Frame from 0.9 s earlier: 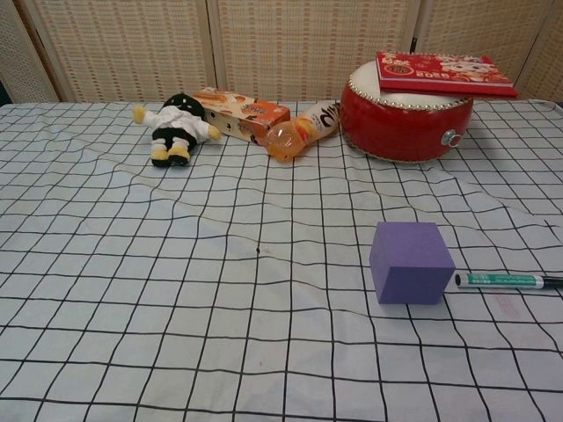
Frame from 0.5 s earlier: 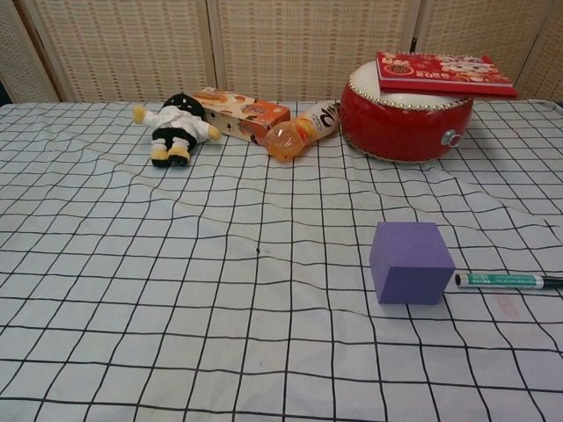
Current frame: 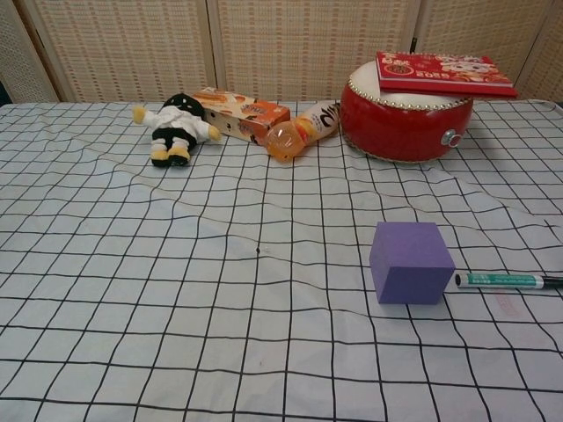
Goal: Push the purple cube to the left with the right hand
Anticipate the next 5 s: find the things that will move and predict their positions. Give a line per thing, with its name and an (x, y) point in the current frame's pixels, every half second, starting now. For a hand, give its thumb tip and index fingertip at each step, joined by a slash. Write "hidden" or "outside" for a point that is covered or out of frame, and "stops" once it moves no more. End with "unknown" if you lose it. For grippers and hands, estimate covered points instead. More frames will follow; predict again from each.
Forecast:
purple cube: (411, 263) (411, 263) (411, 263) (411, 263) (411, 263) (411, 263) (411, 263) (374, 266) (342, 275) (307, 282) (240, 290)
green marker with black cap: (515, 281) (515, 281) (517, 283) (522, 289) (530, 288) (541, 281) (532, 261) (461, 250) (422, 262) (390, 269) (322, 273)
right robot hand: outside (518, 293)/(490, 262) (511, 298)/(488, 270) (506, 303)/(492, 284) (510, 298)/(501, 280) (519, 291)/(509, 273) (509, 271)/(500, 253) (442, 262)/(434, 244) (408, 275)/(398, 258) (375, 284)/(366, 266) (311, 287)/(302, 269)

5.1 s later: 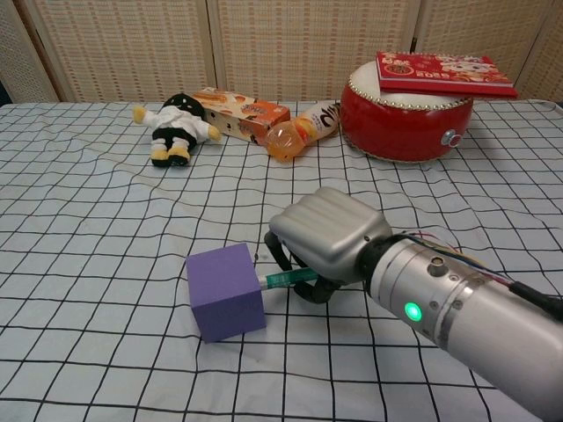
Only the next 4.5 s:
purple cube: (225, 292) (193, 296) (175, 296) (135, 295) (84, 299) (67, 300) stops
green marker with black cap: (306, 274) (275, 276) (261, 278) (216, 283) (165, 283) (174, 267) (364, 224) (475, 273) stops
right robot hand: (296, 288)/(288, 270) (267, 288)/(259, 271) (254, 291)/(246, 273) (212, 297)/(203, 278) (162, 296)/(156, 277) (166, 280)/(159, 262) (346, 237)/(339, 220) (463, 280)/(436, 247) (501, 258)/(456, 171) outside

